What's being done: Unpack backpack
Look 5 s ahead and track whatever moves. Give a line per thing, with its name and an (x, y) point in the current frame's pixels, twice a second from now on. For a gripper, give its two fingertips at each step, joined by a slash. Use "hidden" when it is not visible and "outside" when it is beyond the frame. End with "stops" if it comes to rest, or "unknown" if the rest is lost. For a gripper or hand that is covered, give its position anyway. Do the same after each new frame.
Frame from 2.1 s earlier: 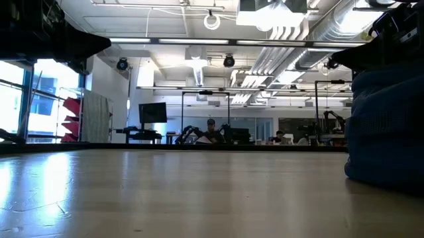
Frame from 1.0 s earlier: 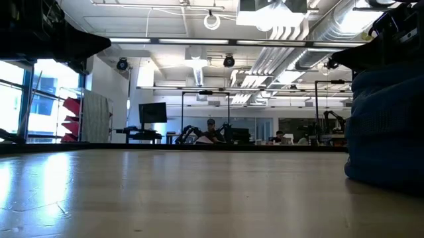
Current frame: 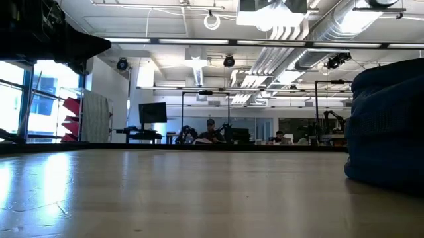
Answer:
dark blue zippered backpack: (399, 126) (399, 126) (399, 126) (398, 126) (394, 128) (383, 122) (380, 119) (377, 117) (301, 86) (232, 53) (247, 78)
left gripper: (111, 44)/(110, 46) (111, 46)/(110, 49) (111, 53)/(110, 57) (111, 62)/(110, 65) (109, 61)/(108, 65) (108, 59)/(107, 63) (109, 60)/(107, 63) (109, 60)/(108, 63) (109, 60)/(108, 63) (108, 59)/(106, 63) (107, 58)/(105, 61)

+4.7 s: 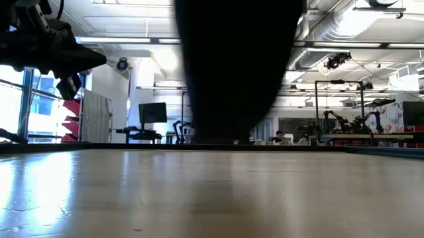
dark blue zippered backpack: (237, 50) (253, 97) (240, 122) (226, 128) (226, 129) (226, 130) (222, 129) (205, 128) (205, 128) (205, 128) (197, 130)
left gripper: (107, 58)/(105, 62) (107, 57)/(105, 61) (107, 57)/(105, 60) (107, 57)/(105, 60) (106, 57)/(105, 60) (105, 56)/(104, 59) (107, 58)/(106, 62) (109, 55)/(107, 59) (109, 89)/(108, 92) (116, 93)/(115, 95) (119, 87)/(117, 90)
right gripper: outside (191, 69)/(197, 71) (176, 83)/(188, 85) (172, 53)/(181, 56) (207, 56)/(216, 60) (257, 103)/(274, 107) (202, 81)/(205, 82) (187, 51)/(191, 52) (222, 68)/(242, 63) (235, 73)/(264, 65) (260, 119)/(282, 121)

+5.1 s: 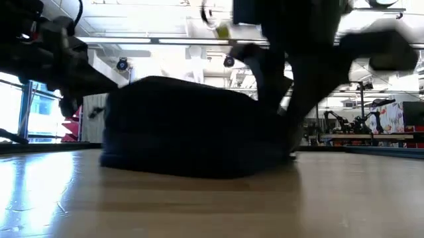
dark blue zippered backpack: (195, 130) (203, 124) (204, 124) (208, 123) (212, 122) (211, 120) (208, 117) (205, 114) (202, 113) (198, 114) (197, 114)
left gripper: (119, 86)/(117, 89) (118, 89)/(117, 92) (121, 90)/(120, 93) (130, 86)/(129, 88) (142, 75)/(141, 78) (148, 65)/(146, 68) (149, 60)/(148, 63) (151, 55)/(149, 58) stops
right gripper: (266, 131)/(286, 136) (215, 112)/(229, 116) (195, 97)/(206, 100) (184, 86)/(192, 89) (180, 73)/(186, 75) (173, 59)/(178, 61) (162, 55)/(167, 57) (151, 51)/(156, 53) (145, 41)/(150, 45) (141, 28)/(149, 35) (149, 32)/(155, 38)

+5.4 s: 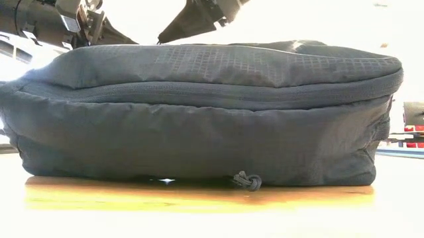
left gripper: (150, 52)/(148, 55) (150, 53)/(149, 56) (147, 54)/(145, 56) (142, 53)/(141, 56) (141, 52)/(140, 55) (140, 52)/(139, 55) (138, 52)/(137, 54) (135, 51)/(133, 54) (129, 51)/(128, 54) (122, 51)/(120, 54) (112, 52)/(110, 55)
right gripper: (158, 38)/(160, 43) (157, 51)/(161, 54) (175, 52)/(179, 55) (170, 45)/(174, 47) (152, 49)/(156, 52) (153, 58)/(158, 61) (192, 56)/(196, 58) (240, 47)/(245, 49) (242, 39)/(245, 40) (235, 47)/(238, 48) (225, 65)/(229, 66)

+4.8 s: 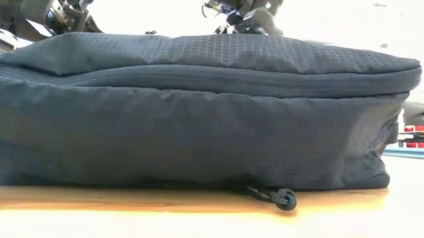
dark blue zippered backpack: (194, 112) (193, 108) (175, 117) (164, 119) (142, 119) (141, 119) (142, 120) (144, 122) (155, 122) (154, 124) (166, 125)
left gripper: (115, 51)/(114, 54) (106, 54)/(105, 57) (99, 71)/(98, 74) (99, 78)/(98, 81) (114, 66)/(113, 69) (154, 22)/(152, 25) (201, 41)/(198, 44) (248, 76)/(245, 77) (255, 86)/(252, 87) (229, 115)/(226, 116) (219, 106)/(216, 108)
right gripper: (222, 66)/(227, 67) (229, 63)/(233, 64) (257, 89)/(262, 91) (311, 114)/(315, 115) (319, 102)/(326, 105) (303, 112)/(309, 117) (304, 113)/(309, 118) (309, 112)/(314, 118) (309, 111)/(315, 117) (319, 100)/(325, 107) (318, 85)/(324, 92)

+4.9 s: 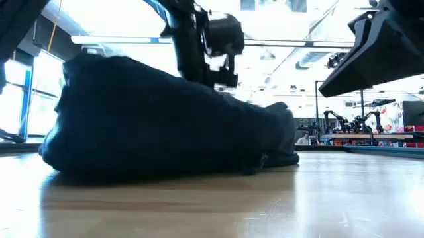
dark blue zippered backpack: (166, 126) (166, 125) (164, 124) (162, 124) (158, 122) (149, 120) (151, 122) (153, 124) stops
left gripper: (219, 119)/(216, 120) (219, 56)/(215, 59) (209, 60)/(206, 63) (199, 63)/(196, 67) (219, 61)/(215, 67) (286, 50)/(276, 61) (286, 80)/(278, 86) (264, 109)/(259, 111) (239, 116)/(235, 117) (224, 108)/(220, 110) (200, 99)/(196, 100)
right gripper: (319, 89)/(325, 97) (315, 67)/(320, 72) (306, 86)/(311, 90) (297, 105)/(302, 108) (296, 106)/(300, 110) (306, 83)/(311, 88) (307, 95)/(313, 102) (300, 102)/(307, 109) (275, 97)/(282, 104) (242, 87)/(247, 93) (227, 81)/(232, 87)

